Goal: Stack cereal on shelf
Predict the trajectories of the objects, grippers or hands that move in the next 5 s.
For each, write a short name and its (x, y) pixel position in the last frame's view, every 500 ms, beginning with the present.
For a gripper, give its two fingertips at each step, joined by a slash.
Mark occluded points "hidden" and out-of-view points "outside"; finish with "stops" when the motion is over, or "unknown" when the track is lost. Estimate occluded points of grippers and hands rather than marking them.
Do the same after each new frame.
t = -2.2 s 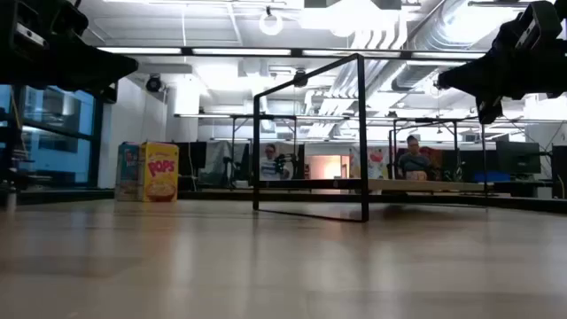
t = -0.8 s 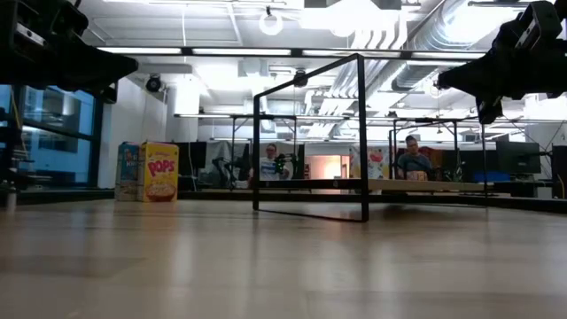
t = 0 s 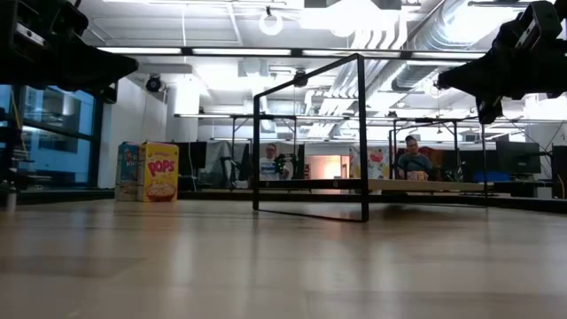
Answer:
robot's right gripper: (439, 79)/(439, 79) (439, 79)/(439, 79) (439, 79)/(439, 79) (439, 79)/(439, 79) (438, 79)/(438, 79) (441, 47)/(441, 47) (437, 2)/(433, 11) outside outside outside outside

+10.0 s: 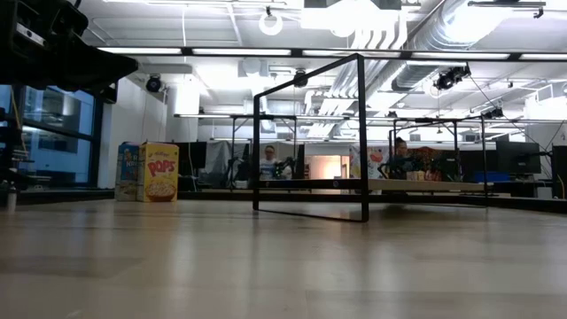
blue Rice Krispies box: hidden hidden hidden hidden hidden hidden hidden (466, 41) (457, 64) (437, 96) (405, 113)
robot's right gripper: outside outside outside outside outside outside outside outside/(557, 38) (408, 51)/(403, 46) (445, 82)/(450, 80) (391, 93)/(397, 94)

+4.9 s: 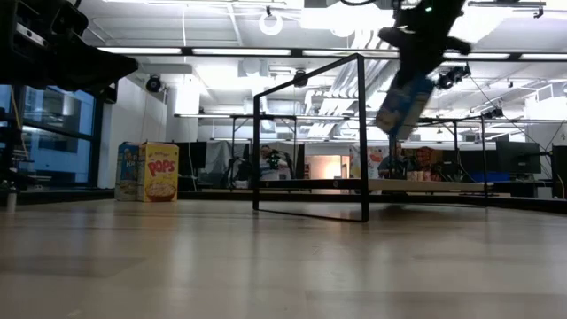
blue Rice Krispies box: (405, 105) (408, 141) (407, 149) (403, 150) (400, 152) (402, 152) (401, 152) stops
robot's right gripper: (398, 87)/(405, 88) (399, 125)/(404, 124) (402, 135)/(407, 135) (395, 134)/(404, 134) (388, 133)/(400, 132) (402, 112)/(414, 112) (427, 120)/(438, 118) (437, 132)/(438, 132) (422, 125)/(422, 125) (419, 135)/(419, 135) (415, 143)/(415, 143)

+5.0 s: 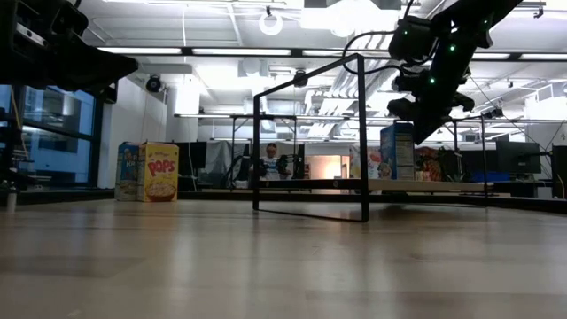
robot's left gripper: (137, 66)/(136, 66) (137, 66)/(136, 66) (137, 66)/(136, 66) (137, 66)/(136, 66) (137, 66)/(136, 66) (137, 66)/(136, 66) (147, 37)/(146, 35) (168, 76)/(179, 71) (184, 114)/(199, 115) (173, 139)/(187, 142) (167, 148)/(181, 152)
robot's right gripper: (415, 143)/(415, 143) (410, 147)/(410, 147) (397, 142)/(397, 142) (406, 143)/(406, 143) (395, 95)/(395, 95) (382, 10)/(382, 10) outside outside (382, 10)/(382, 10) (382, 14)/(382, 14) (382, 17)/(382, 17)

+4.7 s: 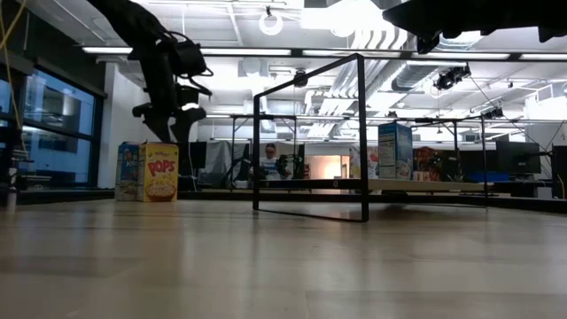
yellow Corn Pops box: (159, 172) (159, 172) (158, 171) (167, 164) (221, 127) (283, 97) (302, 117) (322, 136) (321, 142) stops
robot's left gripper: (170, 145)/(184, 149) (163, 150)/(175, 154) (158, 152)/(170, 156) (163, 152)/(170, 154) (221, 102)/(227, 100) (290, 73)/(296, 69) (322, 108)/(328, 106) (319, 114)/(326, 113) (320, 122)/(328, 121) (321, 120)/(332, 119) (301, 90)/(309, 87)

